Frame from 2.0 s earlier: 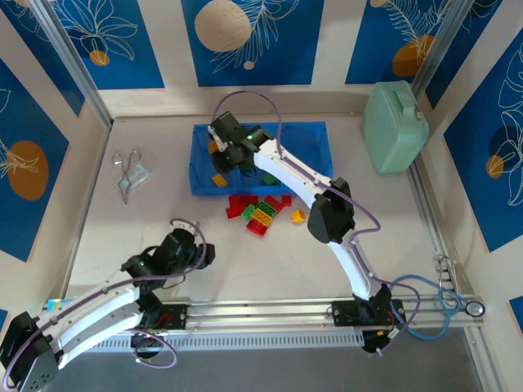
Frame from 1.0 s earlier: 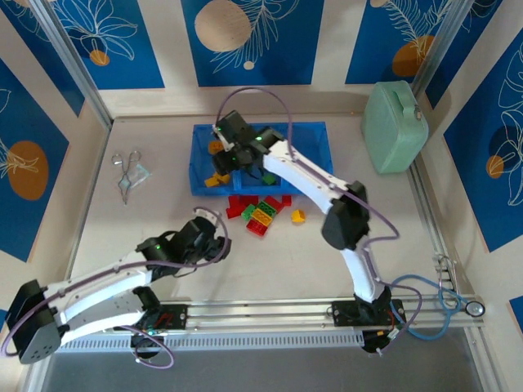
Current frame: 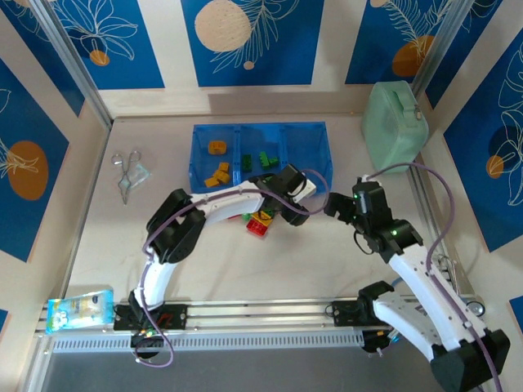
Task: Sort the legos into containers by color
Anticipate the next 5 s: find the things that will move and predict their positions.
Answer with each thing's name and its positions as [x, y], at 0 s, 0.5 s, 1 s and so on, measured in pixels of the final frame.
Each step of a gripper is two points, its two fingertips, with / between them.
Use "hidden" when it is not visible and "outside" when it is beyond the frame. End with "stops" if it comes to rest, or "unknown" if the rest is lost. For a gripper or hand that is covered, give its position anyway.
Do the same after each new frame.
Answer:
robot's left gripper: [290, 205]/[302, 218] [293, 208]/[305, 221] [296, 214]/[303, 221] [278, 196]/[284, 200] [220, 165]/[227, 165] [213, 170]/[223, 170] [206, 162]/[222, 163] [204, 198]/[221, 199] [195, 212]/[212, 213] stops
robot's right gripper: [333, 200]/[362, 208] [344, 200]/[372, 212] [346, 199]/[373, 211] [347, 199]/[374, 211] [330, 205]/[355, 215] [312, 208]/[338, 214] [302, 211]/[326, 215] [292, 204]/[309, 205] [286, 198]/[300, 200] [286, 198]/[294, 199] [291, 203]/[297, 203]

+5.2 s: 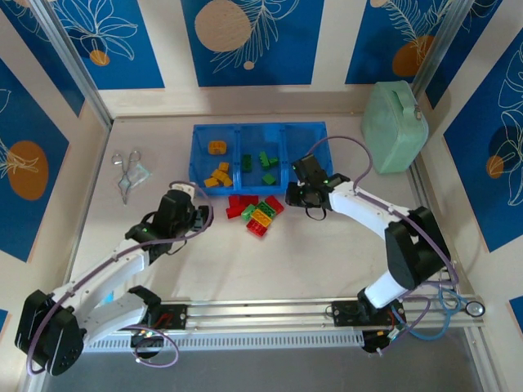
robot's left gripper: [192, 209]/[208, 210] [200, 231]/[215, 233] [202, 232]/[217, 234] [202, 232]/[217, 234] [204, 231]/[220, 233] [233, 213]/[247, 217] [247, 207]/[258, 210] [245, 207]/[256, 210] [233, 218]/[244, 222] [235, 213]/[247, 217] [237, 214]/[249, 218]
robot's right gripper: [292, 197]/[298, 198] [298, 172]/[304, 173] [311, 159]/[317, 160] [306, 158]/[312, 159] [300, 161]/[317, 163] [303, 174]/[321, 176] [316, 185]/[333, 188] [318, 191]/[334, 194] stops

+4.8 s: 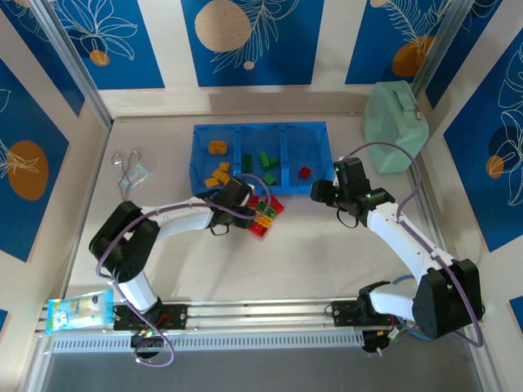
robot's left gripper: [237, 213]/[249, 218] [237, 214]/[249, 218] [238, 216]/[250, 220] [240, 216]/[250, 219] [236, 219]/[244, 223] [242, 199]/[250, 202] [251, 169]/[259, 171] [248, 159]/[263, 164] [226, 187]/[241, 191] [205, 214]/[221, 217] [205, 215]/[220, 217]
robot's right gripper: [317, 191]/[334, 195] [317, 192]/[334, 196] [317, 193]/[334, 197] [318, 195]/[335, 198] [320, 193]/[337, 197] [323, 193]/[339, 197] [317, 204]/[333, 208] [307, 210]/[323, 213] [271, 207]/[285, 206] [252, 205]/[266, 203] [254, 214]/[268, 211]

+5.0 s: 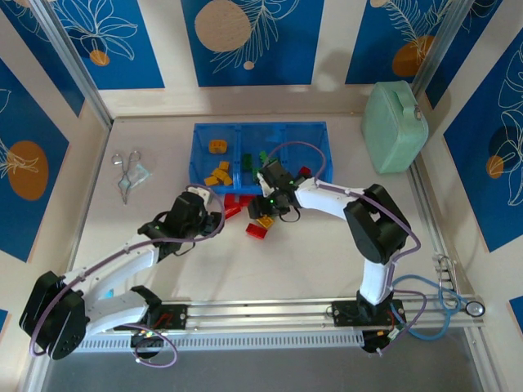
long green lego brick: hidden [288, 229] [288, 229] [288, 230] hidden [261, 168] [256, 170] stops
long red lego brick: [231, 212] [231, 212] [231, 212] [231, 212] [231, 212] [231, 212] [231, 212] [231, 212] hidden hidden [248, 203]
red lego brick: [230, 201] [230, 201] [230, 201] [230, 201] [230, 201] [230, 201] [230, 201] [230, 201] [230, 201] [236, 200] [247, 197]
robot's left gripper: [205, 215]/[220, 217] [205, 215]/[220, 217] [205, 212]/[221, 215] [203, 211]/[218, 214] [201, 212]/[216, 214] [197, 229]/[212, 231] [196, 230]/[212, 233] [207, 218]/[225, 222] [216, 210]/[233, 214] [225, 208]/[235, 212] [237, 212]/[243, 215]
robot's right gripper: [254, 214]/[268, 211] [274, 231]/[289, 228] [282, 223]/[300, 218] [282, 232]/[293, 226] [276, 213]/[283, 209] [264, 167]/[271, 165] [257, 169]/[272, 163] [269, 182]/[284, 175] [274, 205]/[289, 199] [284, 204]/[299, 199] [296, 200]/[312, 198]

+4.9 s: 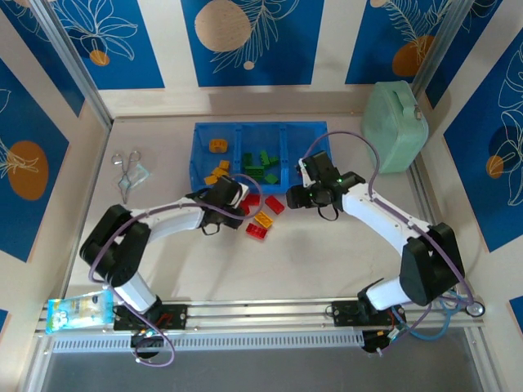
long red lego brick: [242, 211] [271, 171] [303, 161] [305, 161] [307, 161] [307, 161] [307, 161] [307, 161] [307, 161] hidden hidden
red lego brick: [243, 204] [265, 167] [297, 154] stops
long red lego brick: [275, 204] [275, 204] [275, 204] [275, 204] [275, 204] [275, 204] [275, 204] [274, 206] hidden hidden [305, 167]
robot's left gripper: [233, 214]/[240, 217] [263, 177]/[268, 180] [294, 165]/[300, 167] [295, 158]/[307, 163] [281, 165]/[293, 172] [244, 205]/[257, 210] [225, 228]/[237, 232] [222, 231]/[235, 234] [223, 230]/[236, 233] [226, 232]/[239, 235] [230, 236]/[243, 240]
robot's right gripper: [293, 199]/[309, 197] [314, 201]/[330, 202] [327, 207]/[343, 210] [324, 208]/[342, 211] [306, 209]/[326, 209] [281, 207]/[299, 203] [272, 210]/[288, 204] [271, 209]/[284, 204] [276, 207]/[284, 204] [300, 170]/[309, 169] [303, 164]/[311, 163]

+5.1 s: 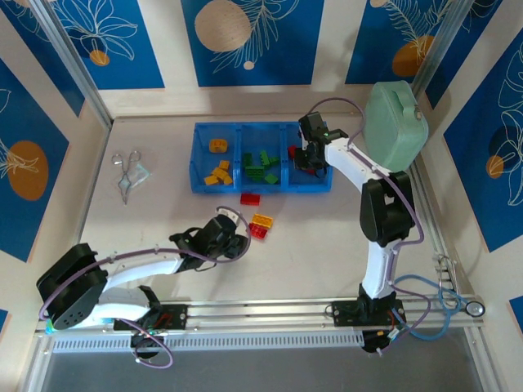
long red lego brick: [305, 167] [301, 168] [297, 169] [296, 174] [296, 174] [296, 174] [296, 174] [296, 174] hidden hidden [296, 172]
long red lego brick: [257, 231] [257, 231] [257, 231] [257, 231] [257, 231] hidden hidden hidden hidden [298, 180] [300, 180]
robot's left gripper: [231, 236]/[243, 240] [230, 237]/[243, 241] [230, 236]/[242, 240] [229, 236]/[243, 240] [239, 232]/[258, 239] [251, 225]/[269, 233] [250, 228]/[265, 234] [284, 177]/[299, 184] [295, 161]/[309, 169] [294, 158]/[311, 168] [284, 150]/[302, 160]
robot's right gripper: [302, 165]/[310, 164] [298, 168]/[307, 167] [296, 169]/[305, 168] [295, 170]/[310, 168] [303, 158]/[321, 157] [308, 175]/[327, 174] [312, 176]/[331, 176] [319, 199]/[337, 201] [326, 207]/[344, 211] [321, 209]/[341, 212] [311, 211]/[333, 213]

